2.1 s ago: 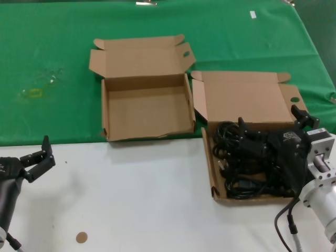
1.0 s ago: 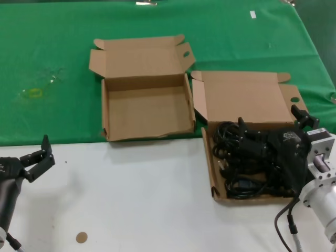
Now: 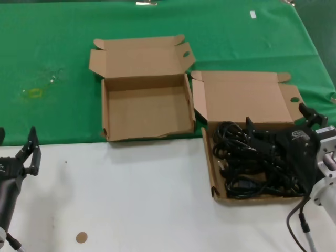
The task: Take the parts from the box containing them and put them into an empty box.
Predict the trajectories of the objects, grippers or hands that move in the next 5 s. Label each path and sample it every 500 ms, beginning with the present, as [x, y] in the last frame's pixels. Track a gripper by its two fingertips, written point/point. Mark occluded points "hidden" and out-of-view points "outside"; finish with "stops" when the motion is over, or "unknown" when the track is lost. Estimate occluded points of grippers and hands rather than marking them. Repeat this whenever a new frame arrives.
bundled black power cord: [250, 143] [250, 143] [250, 143] [250, 143] [250, 143] [250, 143] [250, 142] [250, 132] [250, 122] [204, 98] [161, 87]
robot's left gripper: [3, 134]/[35, 132] [13, 131]/[27, 130] [18, 130]/[22, 130] stops
robot's right gripper: [250, 121]/[301, 107] [254, 124]/[301, 99] [257, 137]/[294, 98] [258, 162]/[284, 116] [256, 169]/[274, 125] [252, 166]/[265, 132] [252, 158]/[257, 142] [253, 151]/[255, 144] [249, 128]/[251, 122] [204, 101]/[206, 94] [158, 90]/[160, 83]

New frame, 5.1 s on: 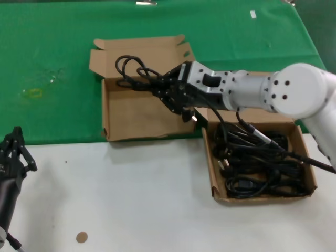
bundled black power cord: [153, 86] [150, 86] [148, 87] [146, 91] [146, 98] [146, 101] stops
robot's left gripper: [18, 130]/[22, 130] [18, 130]/[22, 130] [18, 130]/[22, 130] [18, 130]/[22, 130] [18, 130]/[22, 130] [16, 131]/[24, 130] [9, 132]/[31, 131] outside/[39, 133] outside/[46, 136] outside/[47, 136] outside/[48, 137]
robot's right gripper: [154, 89]/[155, 83] [153, 88]/[155, 82] [146, 89]/[148, 84] [146, 92]/[149, 83] [147, 90]/[153, 72] [146, 101]/[162, 67] [152, 107]/[179, 71] [168, 110]/[205, 79] [194, 113]/[237, 90] [226, 118]/[274, 103] [237, 119]/[286, 107]

